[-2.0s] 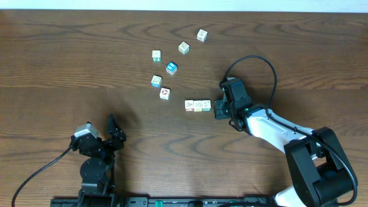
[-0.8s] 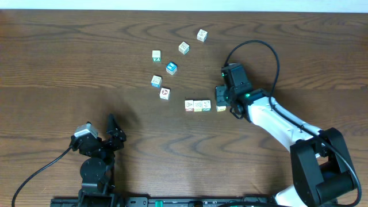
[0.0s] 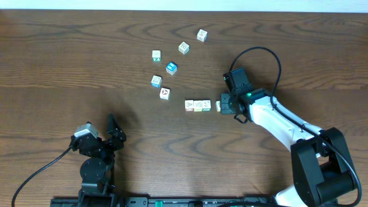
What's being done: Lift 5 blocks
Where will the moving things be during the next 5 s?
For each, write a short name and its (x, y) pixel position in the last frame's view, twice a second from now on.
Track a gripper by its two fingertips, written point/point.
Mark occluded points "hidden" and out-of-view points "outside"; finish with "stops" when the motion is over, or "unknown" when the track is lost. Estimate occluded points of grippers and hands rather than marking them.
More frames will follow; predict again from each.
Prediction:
robot's right gripper: (230, 104)/(230, 104) (227, 107)/(227, 107) (224, 107)/(224, 107) (222, 103)/(222, 103) (221, 102)/(221, 102) (221, 102)/(221, 102) (222, 106)/(222, 106) (221, 104)/(221, 104) (219, 102)/(219, 102) (223, 112)/(223, 112) (216, 116)/(216, 116)

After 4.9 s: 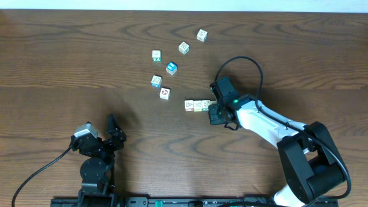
robot's right gripper: (218, 116)/(218, 116) (216, 114)/(216, 114) (217, 116)/(217, 116) (224, 114)/(224, 114) (224, 106)/(224, 106) (221, 106)/(221, 106) (220, 107)/(220, 107) (224, 113)/(224, 113) (216, 117)/(216, 117) (216, 112)/(216, 112) (220, 117)/(220, 117)

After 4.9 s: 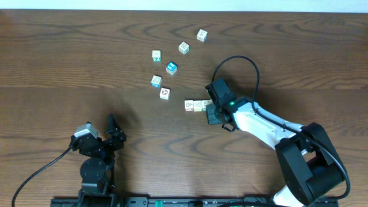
robot's left gripper: (91, 116)/(113, 111) (91, 116)/(112, 111) (96, 109)/(118, 105) (138, 79)/(157, 80) (167, 91)/(186, 96) (164, 83)/(181, 88) (165, 87)/(181, 92) (168, 86)/(176, 89) (167, 87)/(174, 89) (166, 95)/(172, 96) (178, 103)/(185, 104)
robot's right gripper: (217, 115)/(217, 115) (226, 110)/(226, 110) (261, 92)/(262, 92) (265, 96)/(266, 96) (269, 97)/(270, 98) (269, 99)/(269, 99) stops

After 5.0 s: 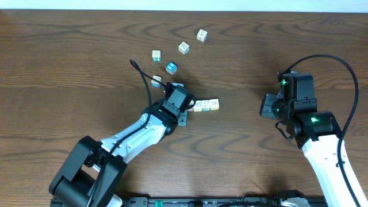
robot's left gripper: (178, 103)/(185, 104) (179, 104)/(186, 104) (183, 101)/(189, 101) (183, 101)/(190, 101) (182, 102)/(190, 102) (180, 102)/(192, 102) (179, 106)/(189, 106) (177, 106)/(187, 107) (177, 104)/(180, 104) (179, 106)/(180, 107) (184, 104)/(185, 104)

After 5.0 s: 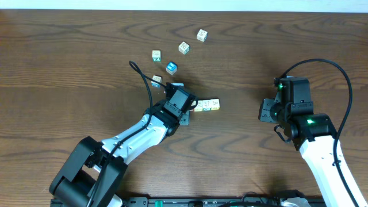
robot's left gripper: (184, 104)/(185, 104) (183, 107)/(184, 107) (183, 109)/(184, 109) (187, 106)/(187, 106) (188, 112)/(188, 112) (177, 97)/(178, 97) (174, 89)/(175, 89) (171, 91)/(172, 91) (178, 95)/(179, 95) (179, 99)/(180, 100) (182, 101)/(182, 101)

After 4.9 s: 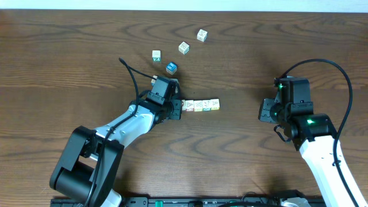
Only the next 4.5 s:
robot's right gripper: (268, 105)/(268, 105) (256, 100)/(256, 100) (238, 102)/(238, 102) (222, 104)/(222, 104) (219, 105)/(219, 105) (220, 105)/(220, 105) (224, 105)/(224, 105) (225, 105)/(225, 105) (222, 104)/(222, 104) (221, 103)/(221, 103)

